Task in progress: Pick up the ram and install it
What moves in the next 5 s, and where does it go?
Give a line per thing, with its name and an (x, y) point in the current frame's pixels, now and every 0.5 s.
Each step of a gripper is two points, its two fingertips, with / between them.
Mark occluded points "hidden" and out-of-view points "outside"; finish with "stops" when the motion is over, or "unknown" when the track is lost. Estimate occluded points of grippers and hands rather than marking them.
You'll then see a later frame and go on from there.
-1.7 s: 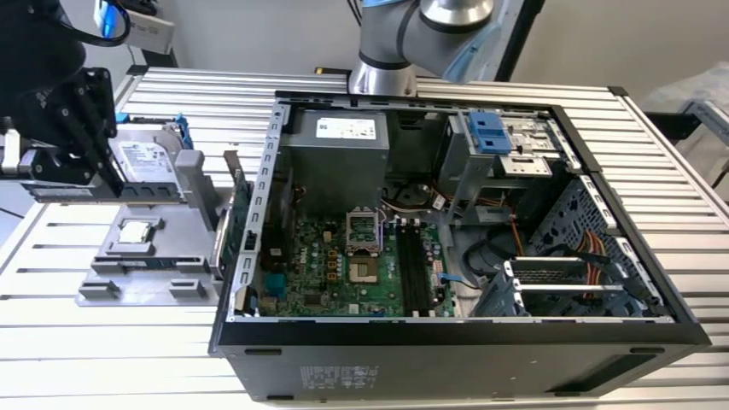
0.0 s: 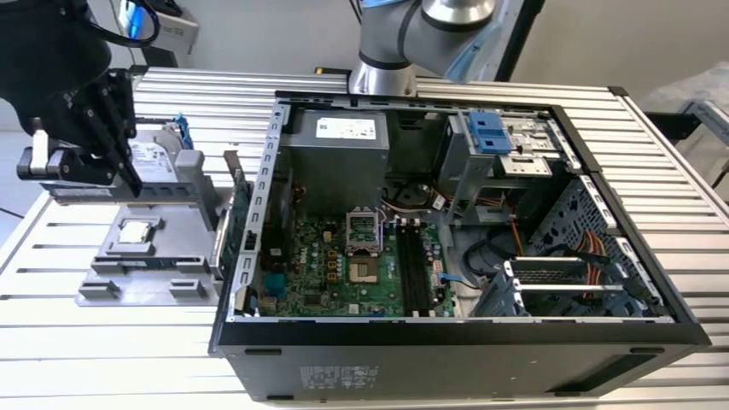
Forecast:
RAM stick: (120, 192) (128, 193) (135, 194) (142, 194) (149, 194) (157, 194) (166, 194) (175, 194) (182, 194) (189, 194) (196, 194)
gripper: (129, 191)/(129, 191) (136, 191)/(136, 191) (143, 191)/(143, 191) (150, 191)/(150, 191) (158, 191)/(158, 191) (165, 192)/(165, 192) (173, 192)/(173, 192) (180, 192)/(180, 192) (187, 192)/(187, 192) (195, 192)/(195, 192) (205, 192)/(205, 192)

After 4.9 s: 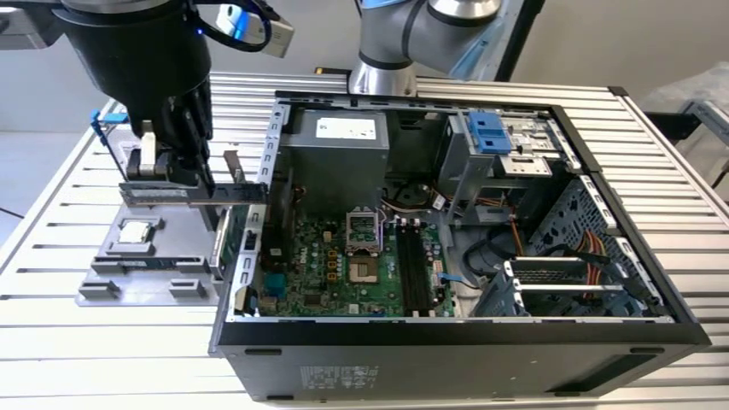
RAM stick: (195, 194) (203, 194) (212, 194) (218, 194) (224, 194) (231, 194) (237, 194) (244, 195) (251, 195) (258, 195) (264, 195)
gripper: (203, 192)/(203, 192) (212, 192)/(212, 192) (220, 192)/(220, 192) (228, 192)/(228, 192) (235, 192)/(235, 192) (241, 192)/(241, 192) (247, 192)/(247, 192) (253, 193)/(253, 193) (259, 193)/(259, 193) (266, 193)/(266, 193) (273, 193)/(273, 193)

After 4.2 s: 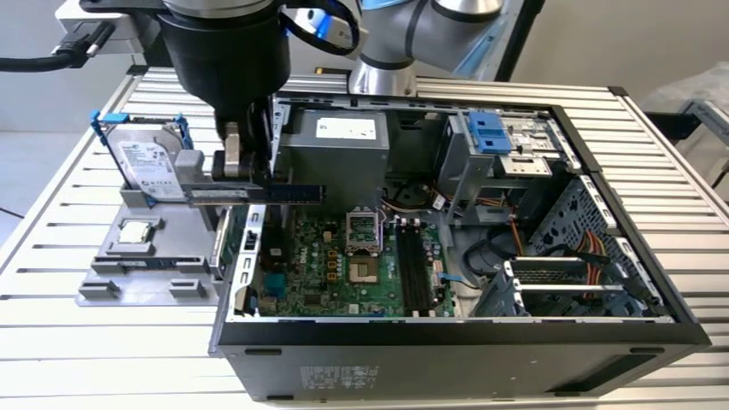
RAM stick: (254, 195) (260, 195) (267, 195) (275, 195) (286, 195) (297, 195) (306, 195) (311, 195) (316, 195) (320, 195) (324, 195)
gripper: (262, 193)/(262, 193) (269, 193)/(269, 193) (276, 193)/(276, 193) (283, 193)/(283, 193) (292, 193)/(292, 193) (303, 193)/(303, 193) (312, 193)/(312, 193) (317, 193)/(317, 193) (322, 193)/(322, 193) (327, 193)/(327, 193) (331, 194)/(331, 194)

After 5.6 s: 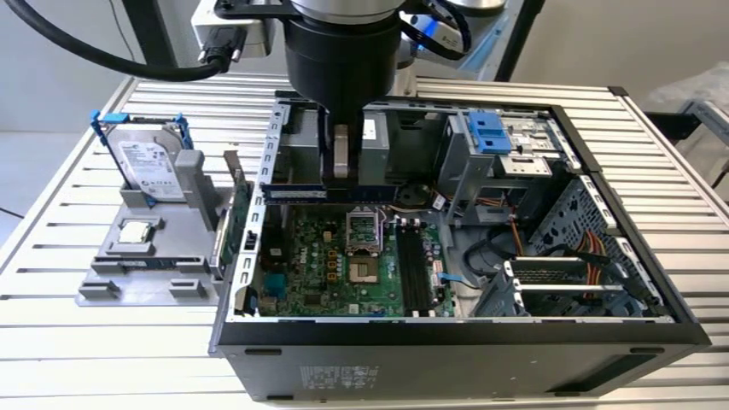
RAM stick: (330, 195) (338, 195) (347, 195) (357, 195) (366, 195) (376, 195) (389, 195) (404, 195) (418, 196) (432, 196) (438, 196)
gripper: (338, 194)/(338, 194) (346, 194)/(346, 194) (355, 194)/(355, 194) (365, 194)/(365, 194) (376, 194)/(376, 194) (383, 194)/(383, 194) (397, 194)/(397, 194) (414, 194)/(414, 194) (426, 195)/(426, 195) (436, 195)/(436, 195) (442, 196)/(442, 196)

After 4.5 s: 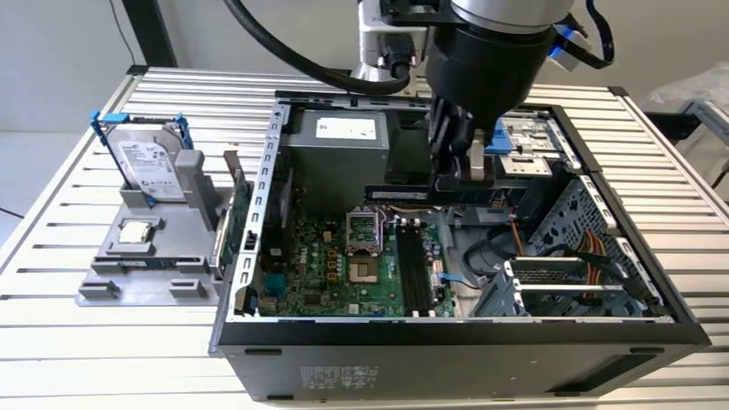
RAM stick: (432, 196) (438, 196) (444, 195) (450, 195) (455, 195) (457, 194) (459, 193) (460, 191) (462, 189) stops
gripper: (436, 195)/(436, 195) (442, 196)/(442, 196) (448, 196)/(448, 196) (454, 196)/(454, 196) (461, 196)/(461, 196) (462, 195)/(462, 195) (463, 194)/(463, 194) (465, 192)/(465, 192) (467, 190)/(467, 190) stops

